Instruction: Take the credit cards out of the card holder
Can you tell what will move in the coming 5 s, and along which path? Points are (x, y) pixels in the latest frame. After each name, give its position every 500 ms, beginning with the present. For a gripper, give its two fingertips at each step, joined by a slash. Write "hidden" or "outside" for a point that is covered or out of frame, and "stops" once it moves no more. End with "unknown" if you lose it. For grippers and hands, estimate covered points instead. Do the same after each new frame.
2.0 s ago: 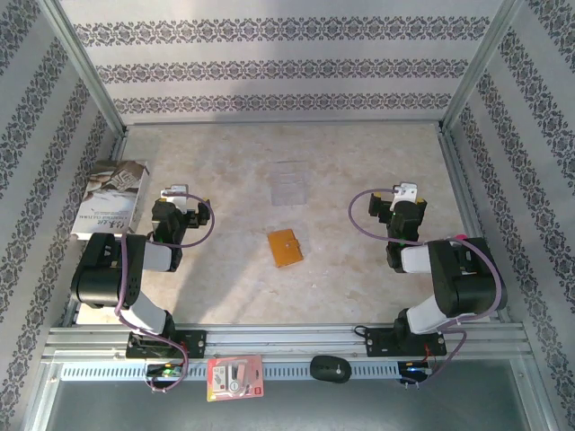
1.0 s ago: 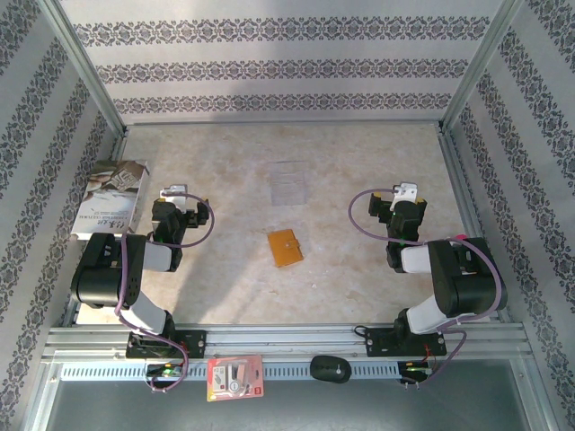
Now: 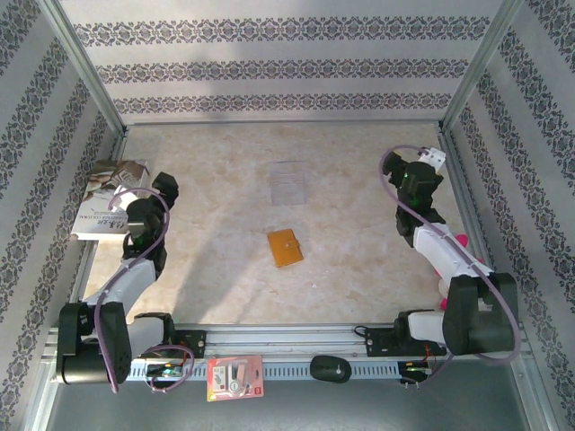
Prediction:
orange card holder: (285, 248) (285, 248) (285, 248) (285, 248) (285, 248) (285, 248) (285, 248) (285, 248) (285, 248) (275, 249) (276, 229)
clear plastic card stand: (288, 183) (288, 183) (288, 183) (288, 183) (287, 188) (285, 199) (282, 204) stops
robot's left gripper: (146, 194)/(162, 172) (172, 181)/(183, 165) (198, 200)/(215, 188) (200, 205)/(218, 194) (201, 206)/(220, 195) (201, 204)/(220, 194) (213, 207)/(233, 199) (227, 220)/(244, 214) (232, 226)/(246, 221) (232, 231)/(247, 225) (238, 228)/(251, 223)
robot's right gripper: (399, 151)/(428, 166) (337, 158)/(357, 165) (296, 166)/(316, 169) (285, 154)/(305, 158) (283, 171)/(299, 173) (280, 187)/(297, 188) (289, 175)/(311, 174) (291, 247)/(307, 244) (287, 255)/(301, 252) (289, 252)/(289, 252) (285, 236)/(285, 236)

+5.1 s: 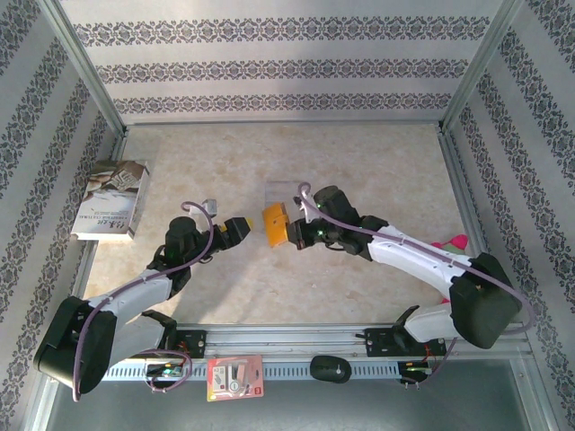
orange card holder: (277, 224) (268, 193) (261, 188) (264, 193) (268, 200) (268, 203) (266, 205) (265, 210) (266, 218) (277, 243) (284, 250)
robot's left gripper: (240, 224)/(252, 219) (247, 203)/(251, 203) (252, 194)/(253, 194) (260, 197)/(261, 197) (266, 206)/(268, 206) (264, 207)/(266, 207) (262, 209)/(264, 209) (261, 209)/(263, 209) (261, 221)/(263, 221) (272, 245)/(277, 245) (267, 248)/(281, 247)
robot's right gripper: (285, 230)/(285, 230) (277, 199)/(277, 199) (269, 198)/(269, 198) (281, 194)/(293, 194) (267, 192)/(283, 192) (264, 197)/(279, 195) (266, 199)/(278, 198) (274, 202)/(274, 202) (291, 215)/(291, 215) (296, 240)/(296, 240) (301, 241)/(301, 241)

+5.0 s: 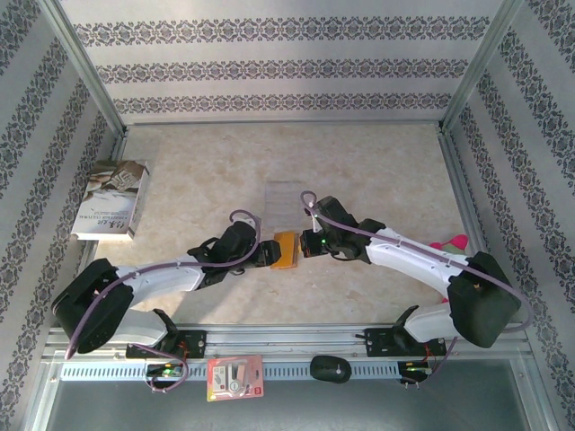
robot's left gripper: (266, 248)/(281, 247) (251, 249)/(268, 247) (248, 248)/(266, 247) (256, 250)/(273, 249) (262, 252)/(279, 252) (263, 251)/(279, 251) (260, 246)/(276, 246) (249, 249)/(266, 248) (229, 241)/(249, 238) (215, 249)/(236, 243) (216, 250)/(237, 245)
robot's right gripper: (301, 241)/(301, 241) (289, 236)/(289, 236) (291, 240)/(291, 240) (330, 248)/(330, 248) (325, 239)/(336, 241) (308, 227)/(322, 226) (294, 244)/(300, 243) (297, 248)/(309, 245) (271, 247)/(287, 238) (270, 258)/(286, 246) (270, 262)/(283, 251)

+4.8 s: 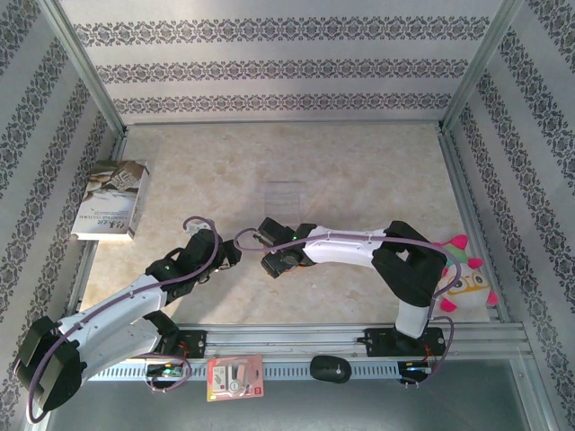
robot's left gripper: (215, 249)/(236, 244) (221, 251)/(241, 247) (236, 252)/(254, 248) (252, 248)/(270, 246) (253, 248)/(270, 246) (256, 248)/(274, 247) (256, 248)/(274, 247) (255, 246)/(273, 246) (233, 254)/(252, 252) (233, 255)/(253, 253) (245, 254)/(263, 252)
robot's right gripper: (269, 264)/(285, 250) (274, 257)/(279, 253) (284, 251)/(284, 251) (290, 248)/(290, 248) (284, 248)/(284, 248) (296, 248)/(304, 250) (318, 249)/(331, 251) (288, 236)/(300, 233) (275, 258)/(287, 251) (279, 260)/(283, 257) (274, 252)/(274, 252)

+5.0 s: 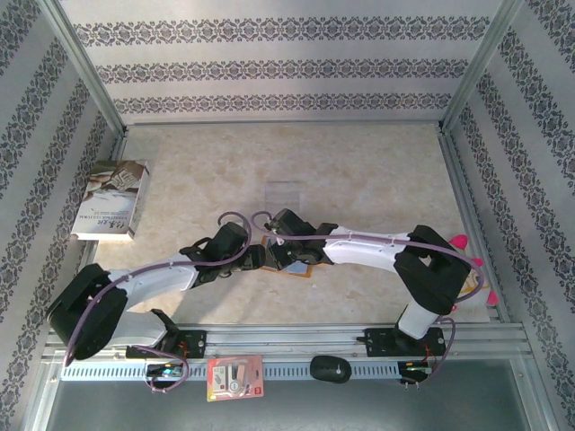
black credit card: hidden (274, 256) (275, 256) (275, 256) (281, 258) (283, 259) stops
robot's left gripper: (245, 253)/(264, 252) (253, 253)/(270, 252) (253, 254)/(270, 253) (253, 254)/(270, 253) (253, 254)/(270, 254) (256, 257)/(273, 257) stops
robot's right gripper: (274, 252)/(274, 252) (281, 254)/(281, 254) (300, 252)/(309, 251) (278, 246)/(285, 245) (306, 262)/(311, 262) (293, 243)/(301, 242) (287, 246)/(299, 242) (288, 245)/(294, 244) (288, 251)/(291, 251) (290, 251)/(290, 251) (298, 253)/(298, 253)

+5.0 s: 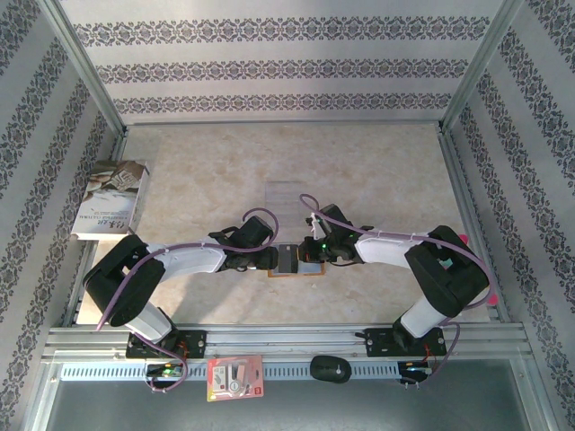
black credit card: (287, 259) (287, 258) (287, 258) (287, 258) (287, 258) (287, 257) (299, 255) (295, 256) (292, 255) (302, 253) (311, 252)
robot's left gripper: (259, 257)/(275, 258) (259, 257)/(275, 258) (259, 257)/(275, 258) (259, 257)/(275, 258) (259, 257)/(275, 258) (259, 257)/(275, 258) (258, 257)/(274, 258) (261, 254)/(278, 255) (270, 248)/(285, 250) stops
robot's right gripper: (298, 253)/(298, 253) (293, 251)/(300, 251) (295, 242)/(303, 242) (287, 252)/(294, 252) (288, 254)/(294, 254) (291, 253)/(291, 253) (306, 251)/(306, 251) (296, 254)/(296, 254) (294, 251)/(294, 251) (305, 250)/(305, 250) (307, 249)/(307, 249)

